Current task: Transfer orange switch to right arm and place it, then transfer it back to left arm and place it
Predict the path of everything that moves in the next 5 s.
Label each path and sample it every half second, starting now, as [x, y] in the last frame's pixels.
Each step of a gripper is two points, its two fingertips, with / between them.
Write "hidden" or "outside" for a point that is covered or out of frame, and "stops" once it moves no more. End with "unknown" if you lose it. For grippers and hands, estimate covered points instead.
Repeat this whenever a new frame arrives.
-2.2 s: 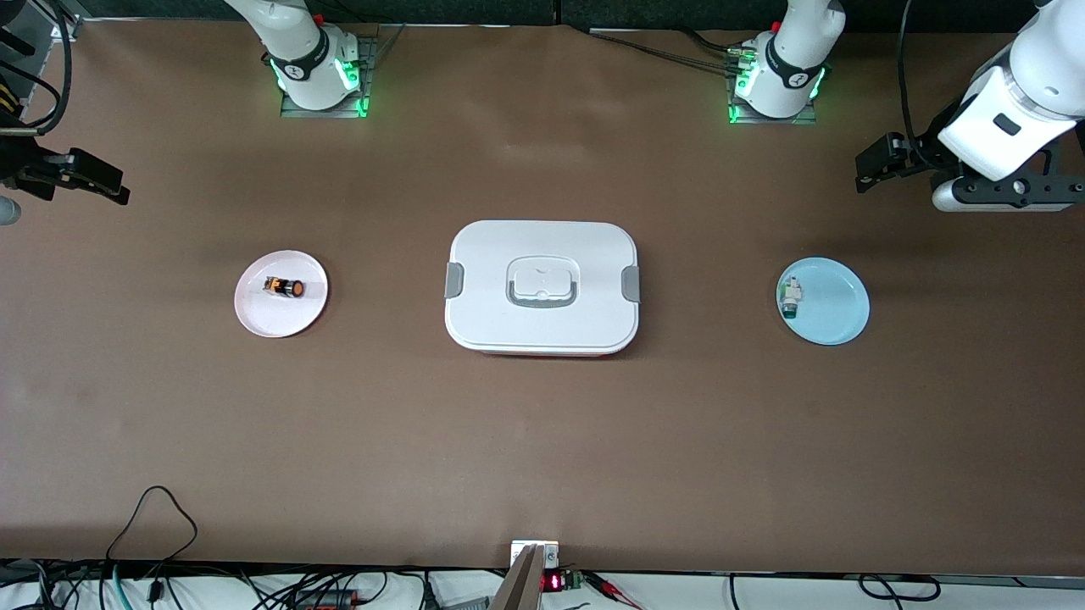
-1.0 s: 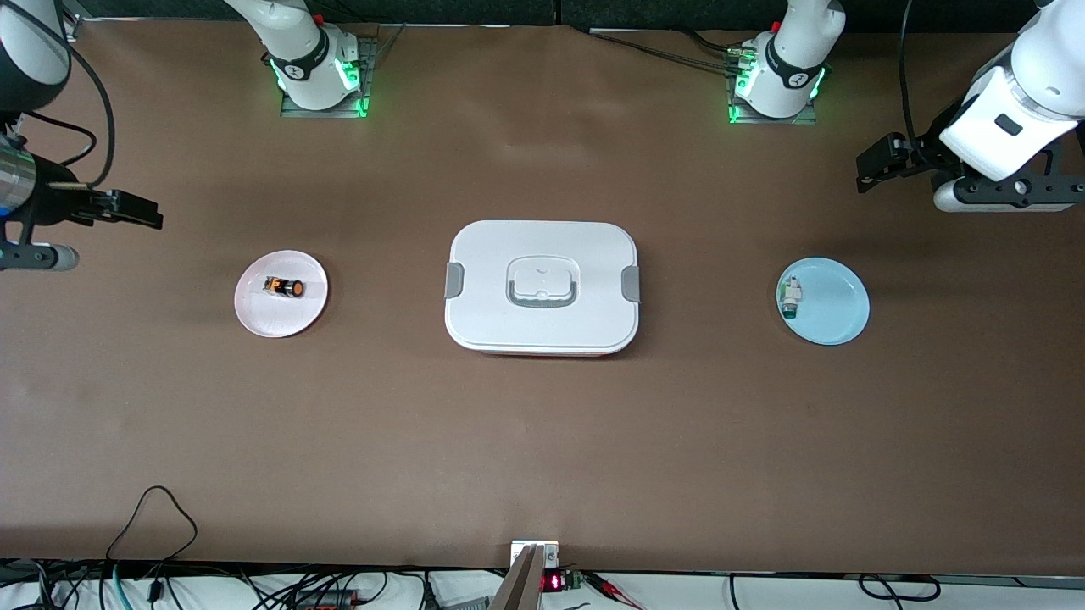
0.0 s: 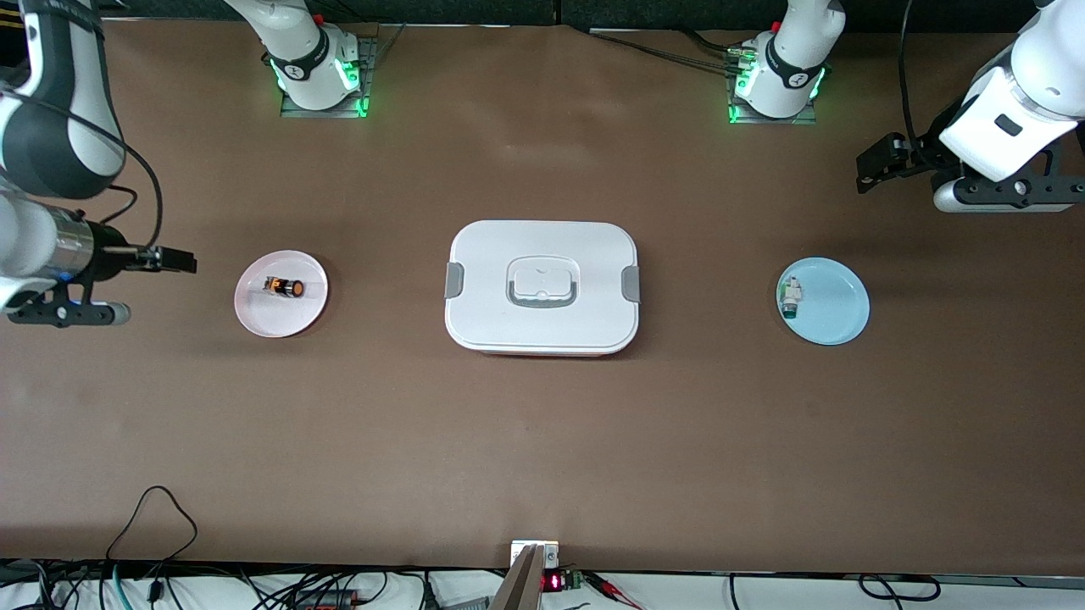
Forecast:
orange and black switch: [285, 286] [285, 286] [285, 286] [285, 286] [285, 286] [285, 286] [285, 286] [285, 286] [285, 290] [289, 290] [315, 282]
robot's right gripper: [133, 263]/[190, 265] [172, 289]/[223, 291] [220, 289]/[267, 289] [241, 286]/[284, 286] [252, 287]/[294, 287] [258, 288]/[299, 288] [261, 288]/[302, 288] [268, 290]/[300, 288] [267, 299]/[299, 294] [257, 320]/[293, 311] [276, 309]/[316, 288]

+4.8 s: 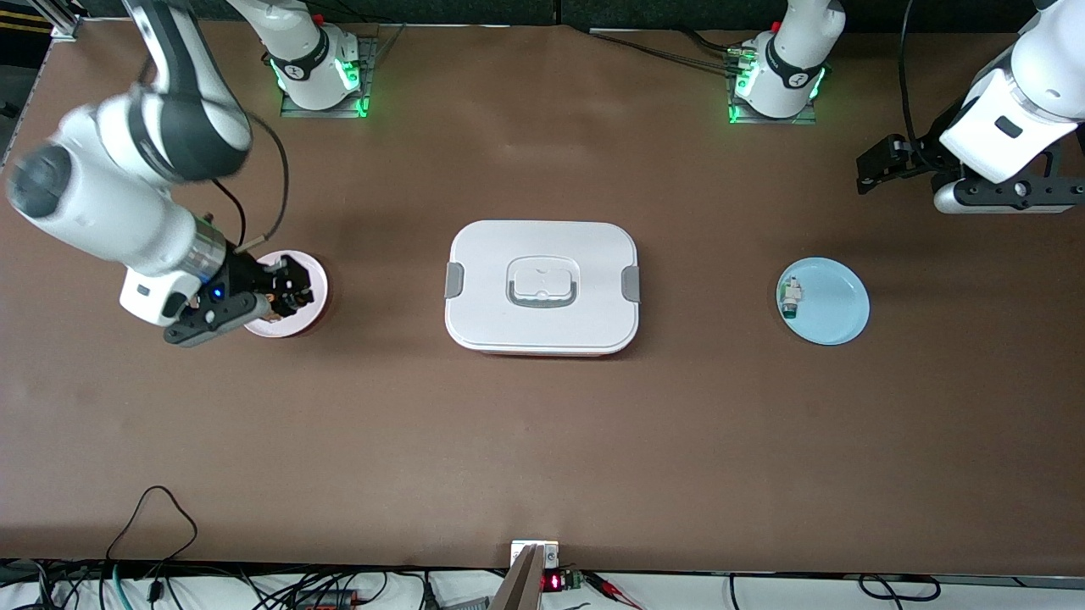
orange and black switch: [293, 288] [352, 273] [410, 258] [452, 251] [497, 245] [556, 235] [587, 231] [621, 225] stops
robot's left gripper: [860, 188]/[928, 187] [860, 188]/[928, 187] [860, 188]/[928, 187] [860, 187]/[928, 187] [859, 187]/[927, 187] [786, 159]/[841, 170] [702, 181]/[732, 194] [663, 234]/[670, 231] [651, 244]/[650, 240] [634, 248]/[632, 244] [616, 246]/[617, 244]
robot's right gripper: [267, 315]/[305, 299] [318, 301]/[354, 266] [412, 285]/[431, 235] [458, 288]/[465, 237] [503, 276]/[508, 220] [568, 263]/[573, 208] [600, 259]/[606, 203] [633, 253]/[641, 198] stops

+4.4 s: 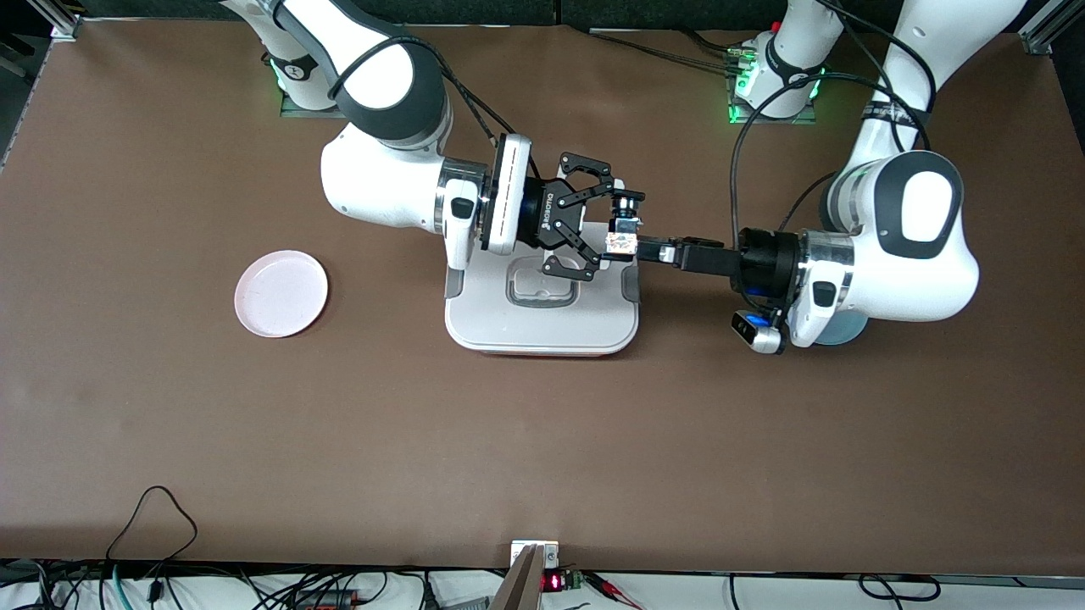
orange and black switch: [624, 227] [625, 225] [627, 223] [627, 219] [633, 216] [657, 218] [708, 222] hidden hidden hidden [839, 297]
robot's left gripper: [638, 248]/[636, 243] [618, 247]/[619, 244] [612, 234]/[613, 234] [614, 232]/[614, 232] [619, 229]/[620, 229] [624, 229]/[628, 232] [693, 215]/[701, 228] [781, 222]/[785, 240] [826, 255]/[825, 273] [837, 280]/[837, 297] [827, 288]/[828, 303]
robot's right gripper: [633, 257]/[642, 202] [633, 257]/[642, 202] [635, 255]/[645, 200] [634, 257]/[645, 196] [629, 263]/[642, 191] [613, 270]/[627, 200] [496, 325]/[521, 264] [423, 343]/[454, 294] [368, 330]/[403, 300] [303, 282]/[350, 269] [192, 239]/[257, 231]

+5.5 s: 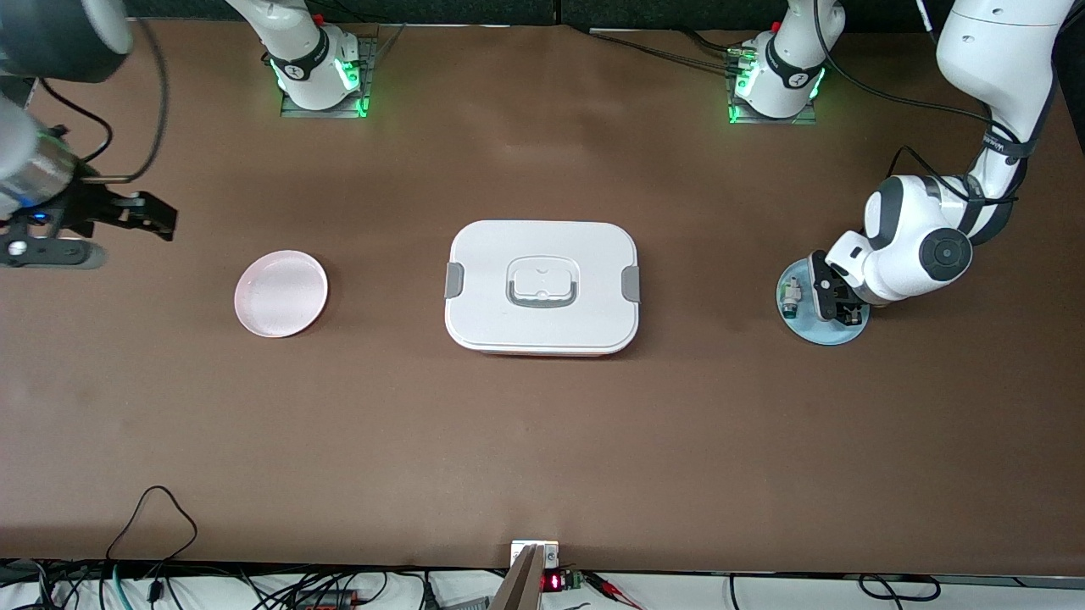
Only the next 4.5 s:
robot's left gripper: [822, 290]/[825, 305] [822, 284]/[827, 310] [837, 274]/[850, 317] [859, 264]/[894, 302] [873, 251]/[928, 272] [884, 206]/[948, 208] [885, 188]/[949, 191] [867, 186]/[931, 188] [874, 194]/[940, 198] [874, 194]/[940, 199]
robot's right gripper: [93, 230]/[166, 234] [49, 215]/[115, 226] [52, 221]/[120, 230] [63, 203]/[130, 211] [59, 198]/[126, 204] [60, 199]/[128, 205] [58, 200]/[126, 204] stops

